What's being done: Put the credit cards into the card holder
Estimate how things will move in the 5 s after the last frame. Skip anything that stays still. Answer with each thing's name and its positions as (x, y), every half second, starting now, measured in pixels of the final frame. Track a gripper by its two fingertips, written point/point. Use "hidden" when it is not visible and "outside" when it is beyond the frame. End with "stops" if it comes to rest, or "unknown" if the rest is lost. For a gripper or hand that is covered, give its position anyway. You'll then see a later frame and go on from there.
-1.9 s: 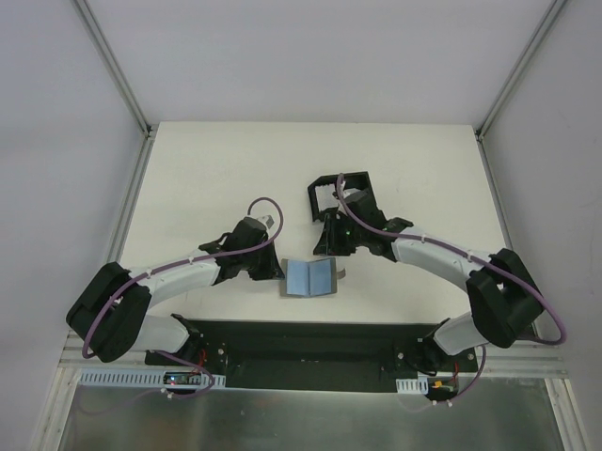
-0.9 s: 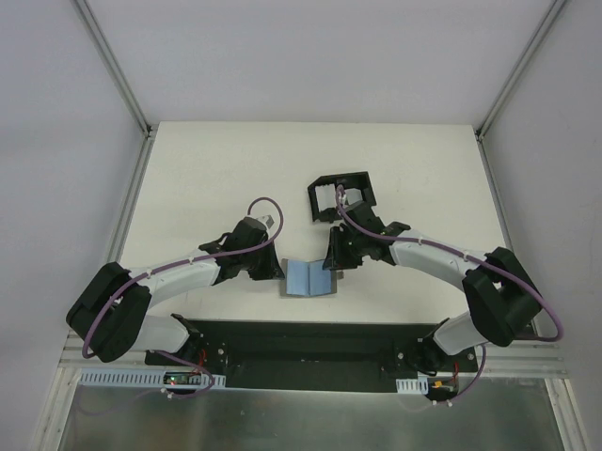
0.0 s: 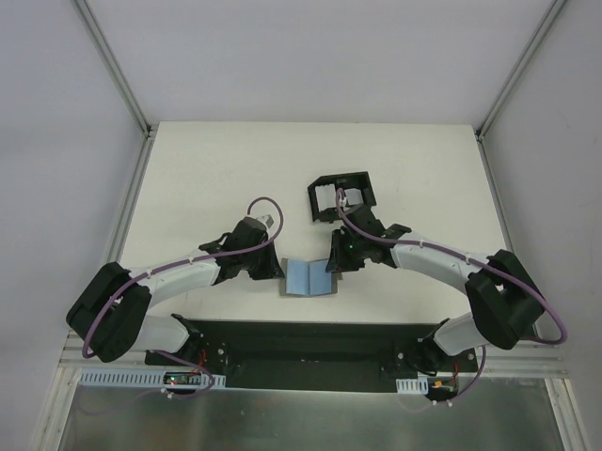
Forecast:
robot's right gripper: (327, 270)/(331, 270) (327, 273)/(330, 274) (330, 273)/(333, 273) (323, 273)/(326, 273) (321, 273)/(321, 273) (295, 262)/(297, 262) (294, 257)/(302, 257) (303, 265)/(311, 265) (314, 255)/(323, 255) (323, 261)/(332, 260) (327, 267)/(336, 266)

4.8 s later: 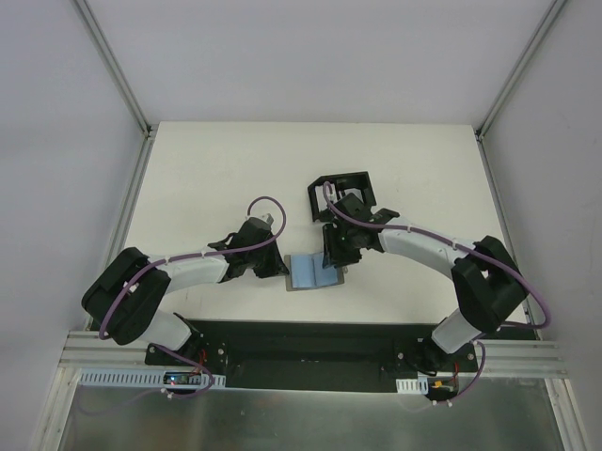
robot's right gripper: (324, 266)/(334, 265) (329, 267)/(339, 266) (324, 271)/(328, 271) (304, 272)/(313, 271) (292, 274)/(303, 273) (307, 274)/(307, 274) (317, 258)/(318, 258) (329, 266)/(331, 265) (308, 253)/(313, 252) (304, 266)/(312, 265) (307, 233)/(321, 231)

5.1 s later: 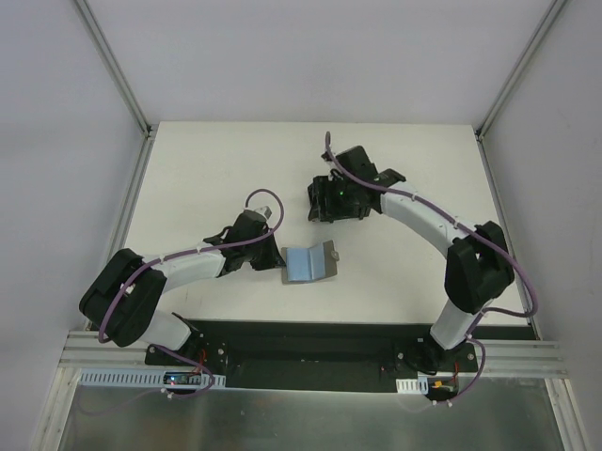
black card tray: (341, 196) (341, 196) (341, 196) (341, 196) (337, 199) (333, 200) (331, 200) (330, 200) stops
robot's right gripper: (311, 218)/(325, 217) (325, 181)/(342, 183) (323, 191)/(341, 194) (322, 194)/(338, 197) (326, 194)/(332, 196) (328, 194)/(330, 195) (329, 191)/(330, 191) (327, 192)/(328, 192) (325, 193)/(327, 193) (325, 193)/(327, 193) (329, 191)/(330, 191)

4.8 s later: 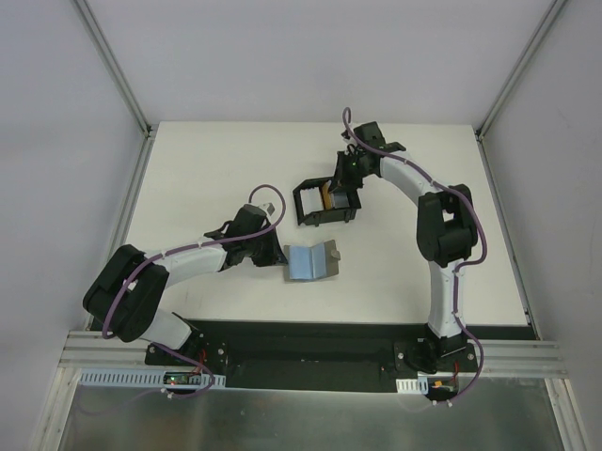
black card tray: (326, 201) (325, 201) (325, 201) (325, 201) (324, 202) (322, 202) (318, 203) (310, 205) stops
credit card with black stripe: (326, 195) (326, 195) (326, 196) (323, 198) (320, 199) (318, 199) (314, 200) (309, 200) stops
robot's right gripper: (330, 191)/(330, 191) (328, 191)/(329, 191) (326, 192)/(327, 192) (320, 191)/(332, 193) (307, 199)/(322, 201) (307, 199)/(318, 201) (309, 197)/(312, 198) (312, 197)/(313, 197) (312, 200)/(312, 200) (307, 205)/(309, 205) (314, 197)/(314, 197)

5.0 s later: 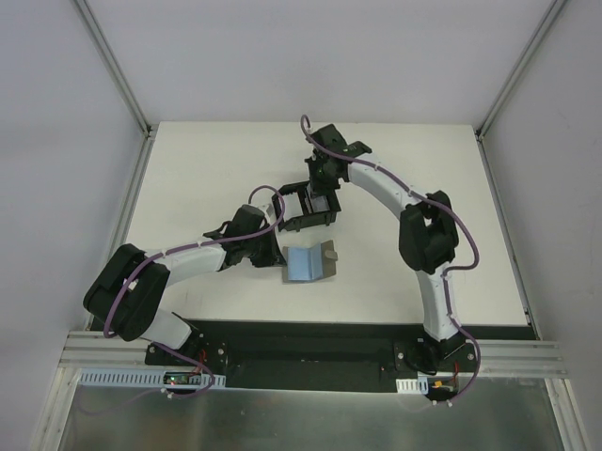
credit card with black stripe: (308, 198) (304, 201) hidden (312, 224) (307, 263) (314, 263) (318, 264) stops
robot's right gripper: (314, 195)/(314, 195) (312, 188)/(312, 188) (319, 186)/(319, 186) (325, 209)/(325, 209) (306, 266)/(306, 266) (315, 258)/(315, 258) (318, 259)/(318, 259) (316, 263)/(316, 263) (313, 267)/(313, 267) (322, 260)/(322, 260) (316, 267)/(316, 267)

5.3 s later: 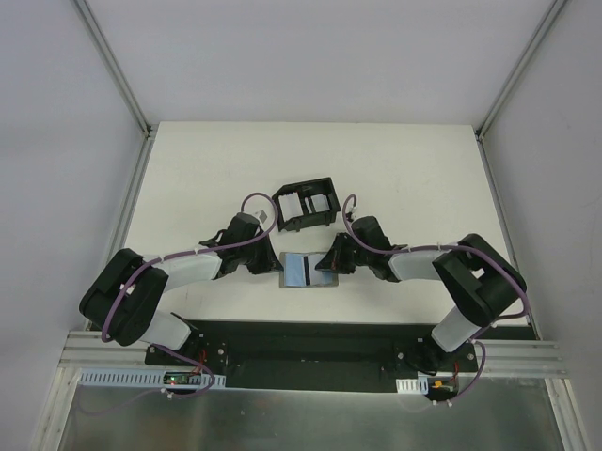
credit card with black stripe: (316, 270) (315, 266) (311, 267) (308, 268) (298, 270) stops
robot's right gripper: (317, 267)/(317, 267) (315, 263)/(315, 263) (305, 266)/(306, 267) (304, 266)/(311, 268) (295, 268)/(303, 269) (303, 259)/(314, 258) (291, 265)/(306, 262) (290, 271)/(306, 267) (294, 271)/(309, 267) (298, 265)/(313, 261) (311, 264)/(325, 261)

